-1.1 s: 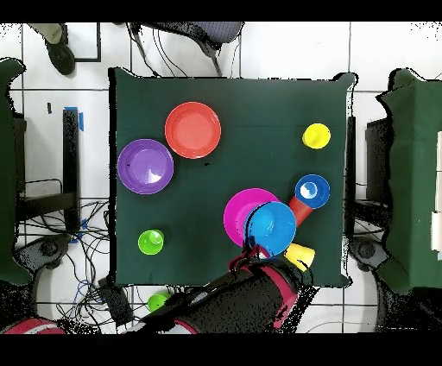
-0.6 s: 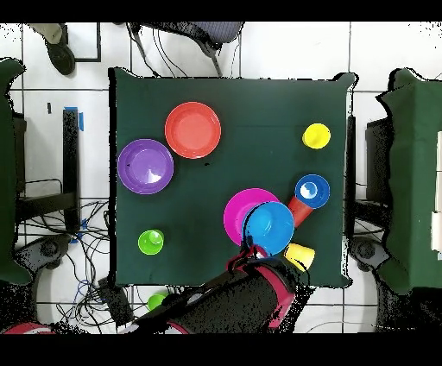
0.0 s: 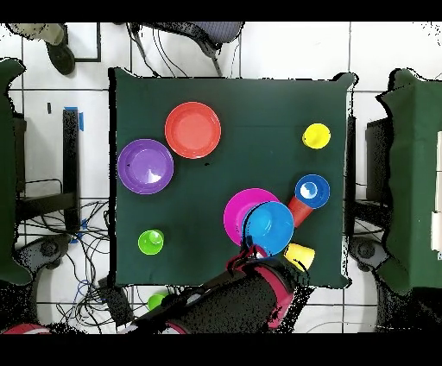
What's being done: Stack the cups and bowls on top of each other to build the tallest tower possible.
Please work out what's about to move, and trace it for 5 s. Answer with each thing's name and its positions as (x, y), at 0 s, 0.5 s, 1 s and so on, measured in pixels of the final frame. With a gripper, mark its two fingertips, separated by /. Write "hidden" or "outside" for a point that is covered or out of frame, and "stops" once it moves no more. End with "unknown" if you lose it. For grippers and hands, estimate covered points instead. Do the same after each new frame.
gripper: (246, 238)/(246, 238) (243, 240)/(248, 236) (240, 242)/(250, 234) (239, 242)/(249, 234) (242, 253)/(249, 242) (246, 252)/(252, 240) (260, 235)/(269, 223) (276, 204)/(289, 191) (298, 163)/(311, 148) (304, 139)/(317, 123) (306, 134)/(317, 118)

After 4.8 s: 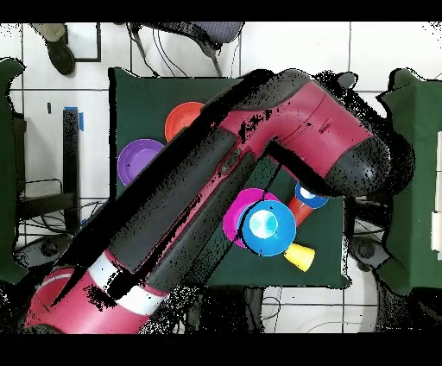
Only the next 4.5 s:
gripper: (305, 135)/(317, 119) (304, 133)/(316, 118) (298, 131)/(309, 115) (276, 121)/(287, 106) (248, 109)/(259, 94) (229, 101)/(239, 87) (224, 106)/(235, 93) (221, 115)/(233, 103) (222, 123)/(232, 111) (218, 129)/(225, 116)

